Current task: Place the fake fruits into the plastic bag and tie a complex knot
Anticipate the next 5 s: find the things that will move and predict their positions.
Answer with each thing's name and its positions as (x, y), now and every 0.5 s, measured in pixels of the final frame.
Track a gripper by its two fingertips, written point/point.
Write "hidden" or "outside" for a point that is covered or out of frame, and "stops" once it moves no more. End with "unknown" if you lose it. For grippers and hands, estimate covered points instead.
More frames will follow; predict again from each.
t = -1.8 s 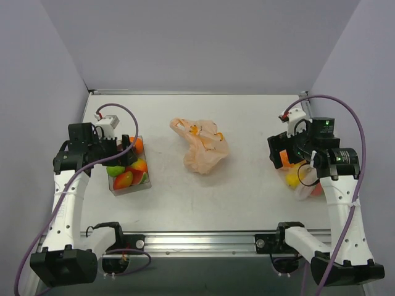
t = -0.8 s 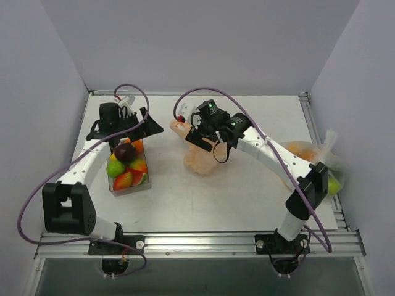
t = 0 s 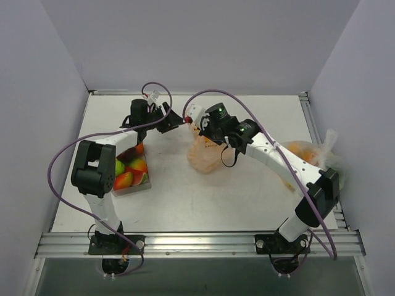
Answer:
peach plastic bag: (209, 149) (209, 151) (211, 153) (217, 162) (222, 174) (225, 177) (227, 177) (225, 161) (217, 162) (213, 169) (210, 170)
robot's left gripper: (178, 126)/(186, 121) (181, 123)/(189, 117) (186, 123)/(186, 123) (175, 131)/(175, 131) (192, 192)/(192, 192) (195, 184)/(195, 184) (195, 182)/(195, 182) (190, 183)/(190, 183) (171, 196)/(171, 196) (183, 173)/(183, 190) (199, 150)/(204, 170)
robot's right gripper: (213, 134)/(214, 132) (214, 139)/(215, 137) (224, 132)/(225, 131) (234, 126)/(235, 125) (241, 135)/(261, 127) (233, 154)/(250, 136) (234, 158)/(250, 142) (241, 144)/(242, 143) (258, 135)/(260, 134) (241, 146)/(243, 145) (238, 143)/(239, 142)

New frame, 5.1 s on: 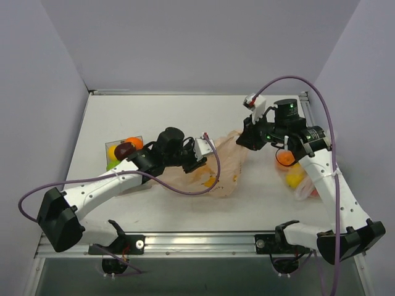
peach plastic bag: (209, 170) (202, 163) (203, 151) (203, 149) (213, 135) (216, 155) stops
dark maroon fruit: (125, 152) (125, 152) hidden (125, 152) hidden hidden (125, 152) (125, 152) (126, 151) (136, 149) (189, 148)
robot's left gripper: (203, 155)/(206, 164) (199, 143)/(199, 143) (191, 139)/(191, 139) (194, 144)/(194, 144) (183, 137)/(183, 137) (178, 152)/(188, 151) (128, 136)/(146, 148) (122, 142)/(136, 156) (121, 143)/(133, 157) (128, 138)/(139, 150) (188, 131)/(193, 150)
robot's right gripper: (236, 142)/(238, 140) (244, 116)/(267, 113) (235, 154)/(253, 161) (216, 150)/(234, 155) (239, 133)/(241, 132) (233, 158)/(235, 157) (233, 157)/(235, 156) (232, 156)/(234, 155) (232, 156)/(233, 155) (232, 155)/(233, 155) (231, 151)/(232, 151)

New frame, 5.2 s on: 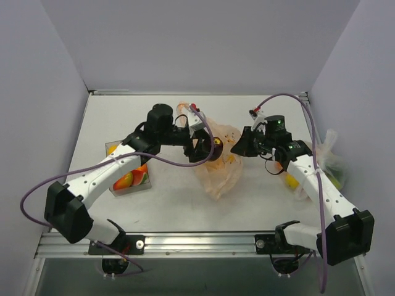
dark maroon fruit: (213, 148) (212, 149) (217, 165) (225, 168) stops
orange persimmon: hidden (134, 146) (134, 146) (134, 146) (134, 146) (134, 146) (133, 141) (153, 138) (207, 143) (216, 161) (204, 180)
robot's left gripper: (211, 138)/(215, 155) (210, 139)/(216, 155) (179, 124)/(189, 142) (114, 137)/(132, 145) (119, 145)/(136, 149) (123, 143)/(140, 143) (126, 145)/(141, 144) (131, 125)/(146, 129) (208, 131)/(215, 146) (207, 131)/(217, 146) (111, 124)/(129, 136)
robot's right gripper: (231, 150)/(233, 150) (229, 153)/(230, 153) (231, 156)/(233, 156) stops

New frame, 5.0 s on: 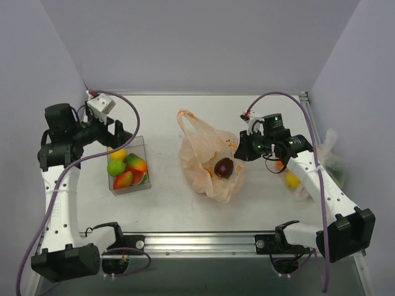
orange persimmon: (204, 180) (203, 181) (203, 181) (203, 181) (203, 181) (203, 181) (203, 182) (204, 185) (207, 189) stops
bumpy green fruit: (115, 168) (115, 168) (115, 168) (116, 167) (131, 160) (170, 144) (210, 155) (225, 182) (228, 180) stops
robot's left gripper: (115, 120)/(133, 133) (105, 161)/(121, 170) (107, 160)/(120, 170) (111, 159)/(121, 170) (113, 159)/(121, 168) (146, 125)/(153, 138) (215, 141)/(220, 153) (187, 124)/(197, 138) (117, 156)/(132, 167) (114, 174)/(129, 184) (118, 174)/(131, 183)

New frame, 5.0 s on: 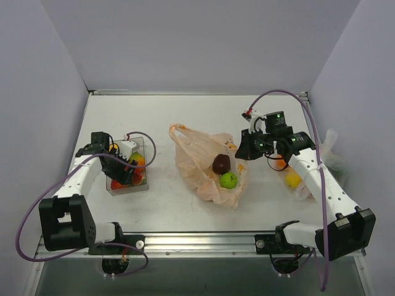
red-yellow mango: (121, 181) (126, 163) (176, 139) (215, 154) (213, 172) stops
green-orange mango: (136, 162) (135, 160) (135, 160) (135, 160) (135, 160) (135, 160) (135, 160) (135, 160) (135, 160) (133, 153) (149, 138)
robot's left gripper: (118, 174)/(131, 182) (118, 154)/(127, 161) (183, 126)/(188, 137) (221, 137)/(225, 150) (149, 110)/(158, 127) (118, 134)/(129, 145) (121, 151)/(137, 149) (122, 152)/(136, 147) (124, 158)/(138, 152) (126, 158)/(139, 152) (129, 122)/(144, 119)

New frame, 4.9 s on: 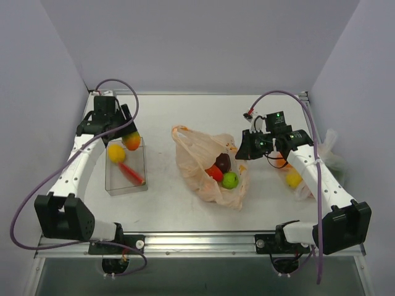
red-yellow mango: (214, 173) (214, 173) (212, 172) (203, 171) (192, 169) stops
green-orange mango: (130, 138) (199, 138) (225, 162) (222, 185) stops
yellow lemon: (116, 154) (116, 154) (116, 154) (116, 154) (116, 154) (116, 154) (117, 154) (137, 148) (182, 139) (229, 161) (231, 166)
robot's left gripper: (121, 134)/(135, 129) (194, 123)/(206, 134) (225, 141)/(235, 160) (172, 107)/(191, 123) (106, 138)/(126, 141) (106, 153)/(122, 150) (108, 159)/(124, 154) (115, 150)/(130, 146) (178, 131)/(186, 148) (223, 159)/(227, 174) (206, 137)/(215, 156)

